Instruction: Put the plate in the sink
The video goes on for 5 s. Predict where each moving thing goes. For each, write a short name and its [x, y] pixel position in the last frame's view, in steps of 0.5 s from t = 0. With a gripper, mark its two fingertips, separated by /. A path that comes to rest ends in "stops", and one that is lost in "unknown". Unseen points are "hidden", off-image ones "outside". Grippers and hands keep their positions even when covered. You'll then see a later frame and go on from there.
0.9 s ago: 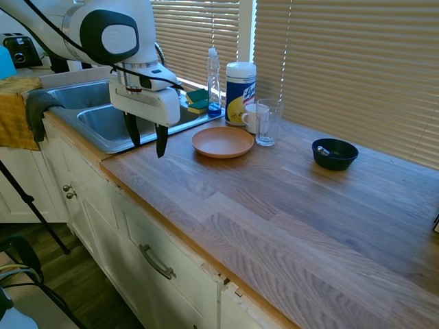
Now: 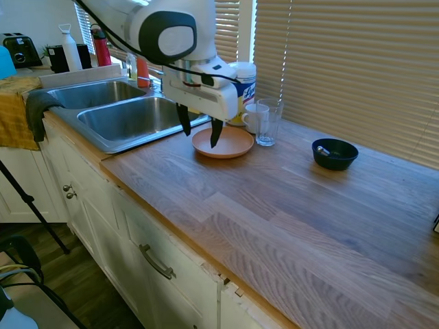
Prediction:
orange plate: [223, 142] [223, 142] [223, 142] [221, 141] [219, 141] [215, 139] [211, 138] [197, 131] [166, 110] [143, 102] [131, 107]
gripper: [217, 144]/[193, 134] [248, 147]/[225, 135] [251, 148]/[227, 135] [247, 150]/[225, 138] [244, 153]/[223, 141] [239, 151]/[228, 144] [234, 147]/[232, 145] [231, 144]/[231, 143] [202, 114]/[202, 114] [162, 96]/[162, 96] [149, 100]/[149, 100]

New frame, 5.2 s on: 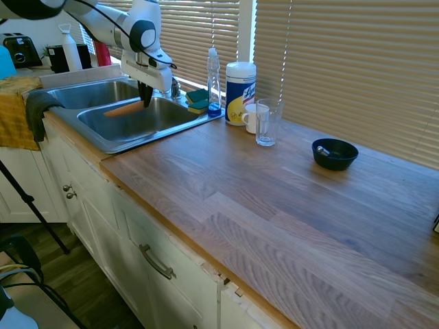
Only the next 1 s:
orange plate: [126, 109] [129, 132] hidden
gripper: [145, 106]/[145, 106] [147, 128]/[147, 128] [148, 130]/[148, 130]

